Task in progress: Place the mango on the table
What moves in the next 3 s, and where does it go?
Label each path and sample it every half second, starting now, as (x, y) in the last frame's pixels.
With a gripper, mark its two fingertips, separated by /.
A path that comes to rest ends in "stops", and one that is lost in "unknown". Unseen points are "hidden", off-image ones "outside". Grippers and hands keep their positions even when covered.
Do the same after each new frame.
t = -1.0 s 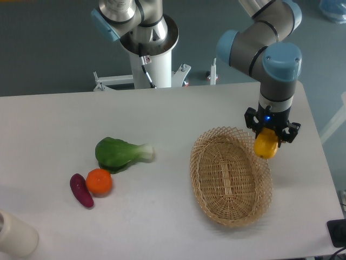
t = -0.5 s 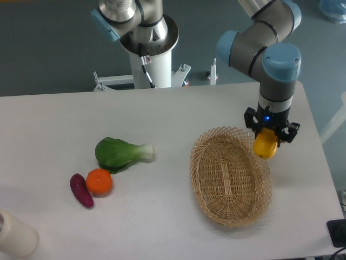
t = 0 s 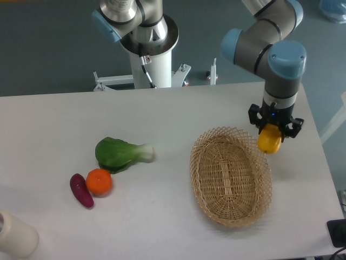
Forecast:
yellow mango: (270, 136) (272, 122) (270, 116) (268, 118) stops
gripper: (280, 139)/(263, 134) (280, 126)/(266, 119) (279, 119)/(266, 111) (276, 121)/(257, 109) (281, 120)/(259, 106) (303, 119)/(278, 106) (320, 122)/(292, 109)

